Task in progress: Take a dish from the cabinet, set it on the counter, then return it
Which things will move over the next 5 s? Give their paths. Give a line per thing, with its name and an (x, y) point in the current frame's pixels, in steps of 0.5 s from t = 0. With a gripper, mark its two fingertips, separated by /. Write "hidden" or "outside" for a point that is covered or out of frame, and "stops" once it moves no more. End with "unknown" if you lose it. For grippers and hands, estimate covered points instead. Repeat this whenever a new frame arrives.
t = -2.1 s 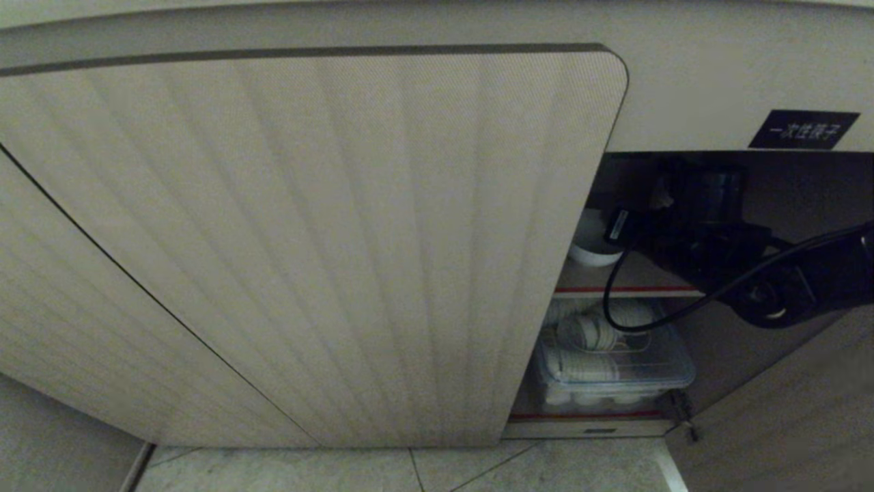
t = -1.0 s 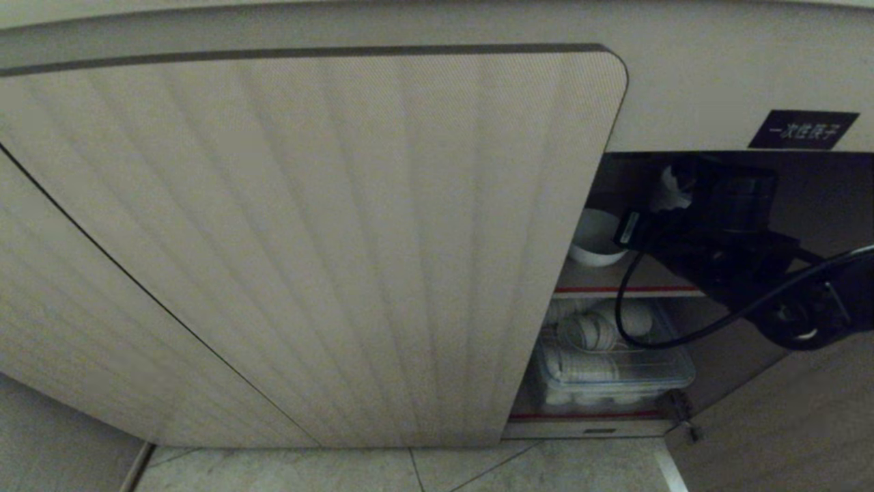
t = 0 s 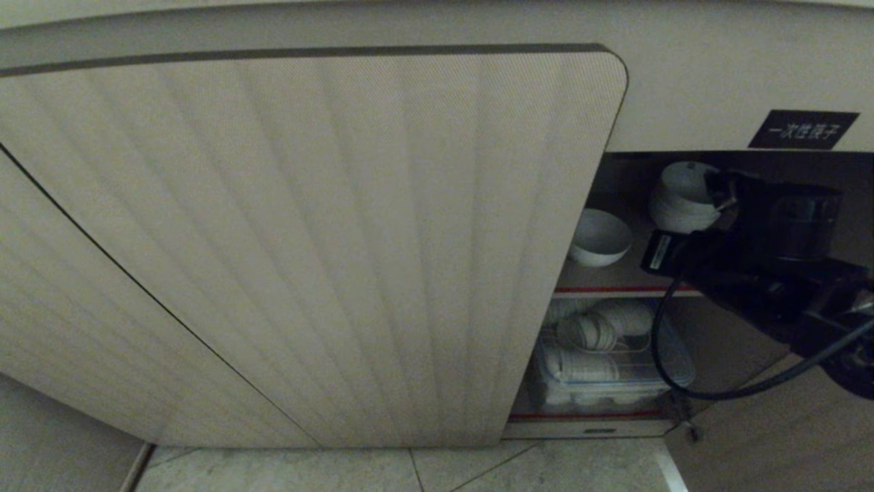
robot's right gripper: (651, 236)/(654, 236) (666, 249)/(669, 249) (691, 270)/(693, 271) (720, 295)/(723, 295) (745, 325)/(748, 324) (779, 383)/(782, 383) (839, 463)/(842, 462) outside outside stops

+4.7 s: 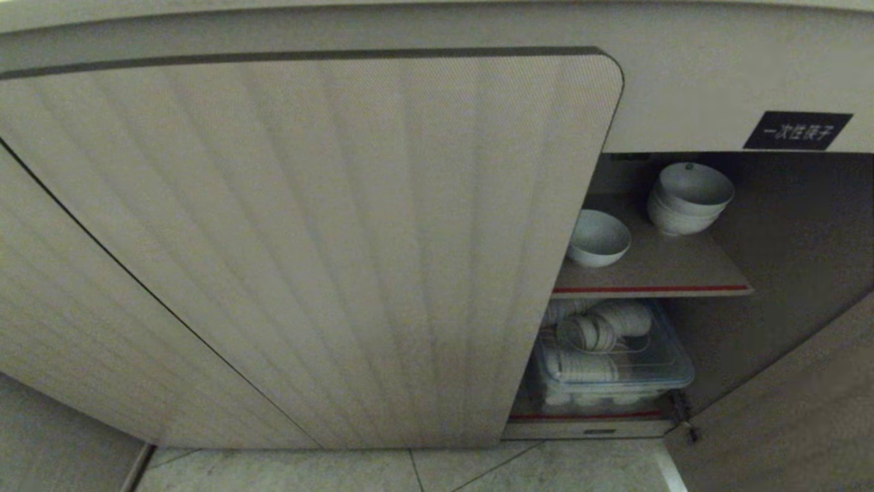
beige ribbed cabinet door: (806, 421) (806, 421) (806, 421) (806, 421) (804, 414) (801, 399) (796, 359) (790, 320) stops

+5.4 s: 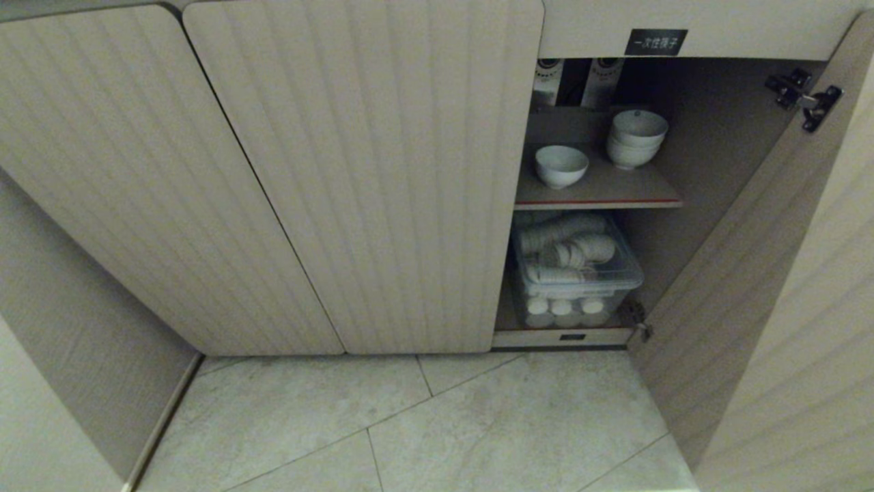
beige ribbed cabinet door: (789, 316) (788, 314) (772, 295) (751, 270) (727, 249) (713, 245) (698, 240) (696, 239) (696, 239) (692, 231) (678, 208)

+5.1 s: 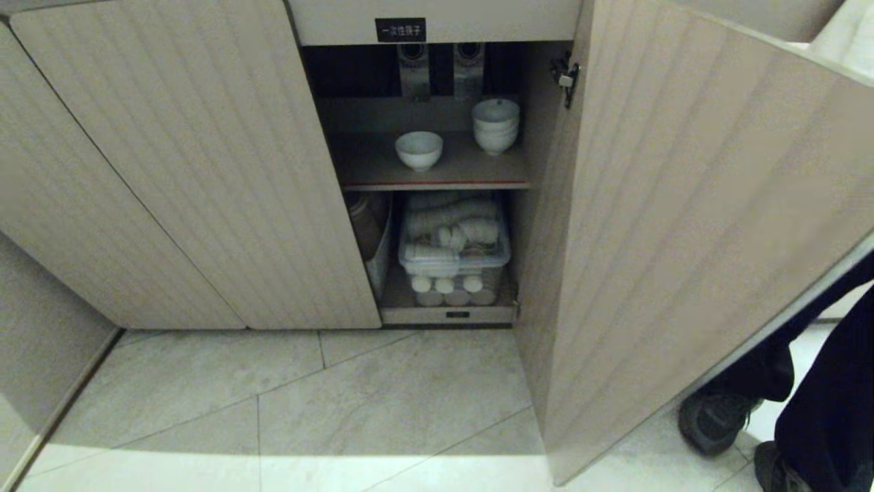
robot's right gripper: outside outside outside outside outside outside outside (866, 428)/(869, 428) (814, 347)/(817, 346) (771, 277)/(773, 277) (744, 238)/(745, 238)

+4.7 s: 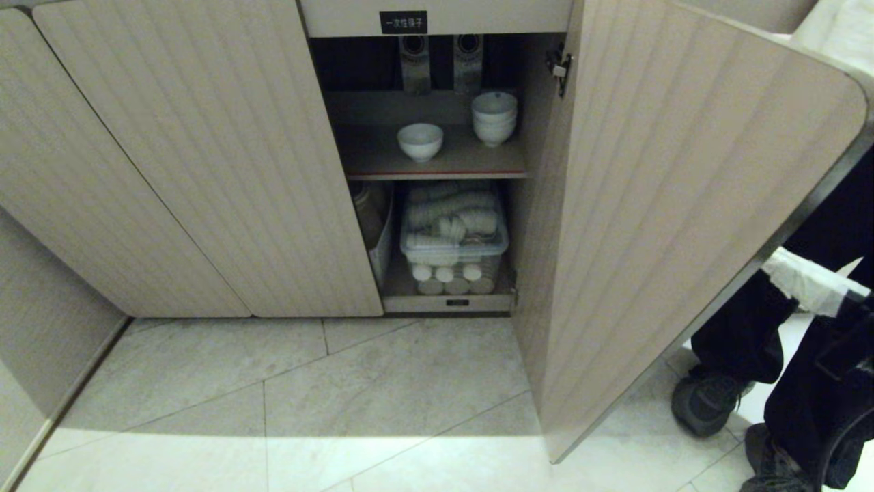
beige ribbed cabinet door: (662, 193) (662, 193) (650, 193) (637, 193) (626, 193) (613, 193) (595, 193) (572, 192) (539, 190) (506, 185) (466, 176)
robot's right gripper: (758, 254)/(760, 253) (741, 239)/(742, 238) (715, 251)/(716, 250) (689, 260)/(690, 259) (665, 245)/(666, 244) (641, 249)/(642, 248) (614, 234)/(615, 234) (590, 218)/(591, 217) (555, 188)/(557, 188) (522, 161)/(524, 161) (479, 147)/(481, 147)

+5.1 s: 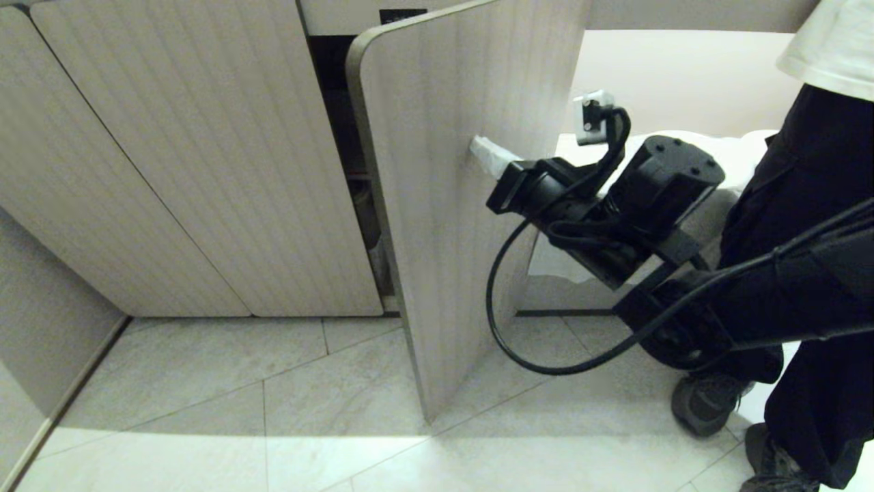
beige ribbed cabinet door: (460, 175) (440, 165) (436, 157) (437, 152) (439, 147) (441, 144) stops
robot's right gripper: (474, 145)/(476, 145) (456, 127)/(458, 128) (466, 128)/(468, 129) (484, 148)/(486, 148) (494, 160)/(495, 161) (507, 172)/(509, 172) (512, 171)/(513, 171) (517, 160)/(519, 160) (530, 166)/(531, 166) (569, 206)/(571, 206) (628, 251)/(631, 250)

